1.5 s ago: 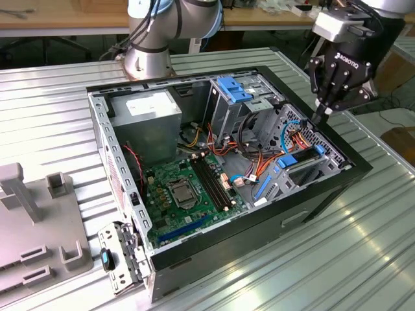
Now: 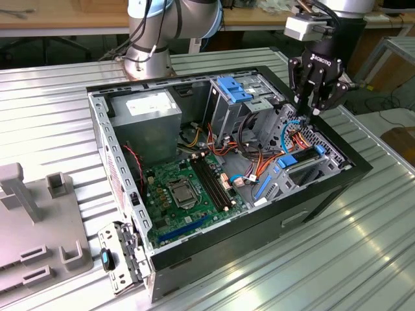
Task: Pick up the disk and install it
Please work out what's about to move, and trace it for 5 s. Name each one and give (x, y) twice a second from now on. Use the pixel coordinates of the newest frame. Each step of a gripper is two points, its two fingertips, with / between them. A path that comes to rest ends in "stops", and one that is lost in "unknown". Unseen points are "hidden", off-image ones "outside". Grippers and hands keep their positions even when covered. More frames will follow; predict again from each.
blue SATA cable: (290, 132) (290, 132) (290, 132) (288, 131) (288, 131) (290, 132) (292, 135) (293, 137) stops
gripper: (301, 113)/(312, 120) (303, 118)/(314, 125) (304, 120)/(313, 125) (307, 122)/(309, 123) (303, 120)/(305, 121) (307, 124)/(309, 126) (312, 130)/(315, 132) (315, 135)/(318, 137) (315, 138)/(318, 140) (315, 142)/(317, 145) (312, 142)/(314, 145)

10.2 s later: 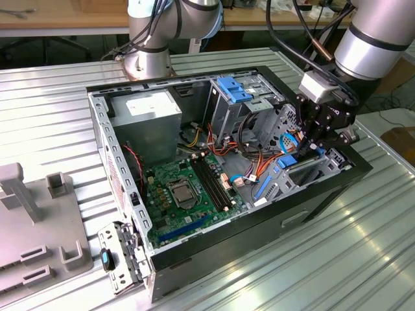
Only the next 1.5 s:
gripper: (304, 149)/(307, 151) (304, 149)/(306, 151) (305, 142)/(312, 149) (310, 135)/(317, 142)

